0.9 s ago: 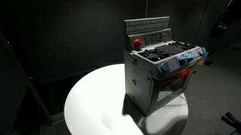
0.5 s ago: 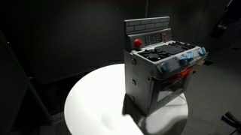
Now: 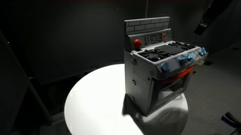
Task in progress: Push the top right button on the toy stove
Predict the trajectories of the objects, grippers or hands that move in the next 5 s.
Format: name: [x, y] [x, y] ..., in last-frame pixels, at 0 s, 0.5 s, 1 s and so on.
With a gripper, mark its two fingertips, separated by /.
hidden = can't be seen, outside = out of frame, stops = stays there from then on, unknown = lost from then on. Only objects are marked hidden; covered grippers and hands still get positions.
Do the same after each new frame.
black robot gripper: [197, 33]/[201, 34] [178, 31]/[187, 27] [172, 30]/[183, 25] [171, 33]/[183, 28] [170, 35]/[183, 30] [167, 35]/[180, 30] [166, 35]/[178, 30] [165, 36]/[178, 30] [165, 36]/[178, 31] [165, 36]/[178, 32] [171, 37]/[184, 33]

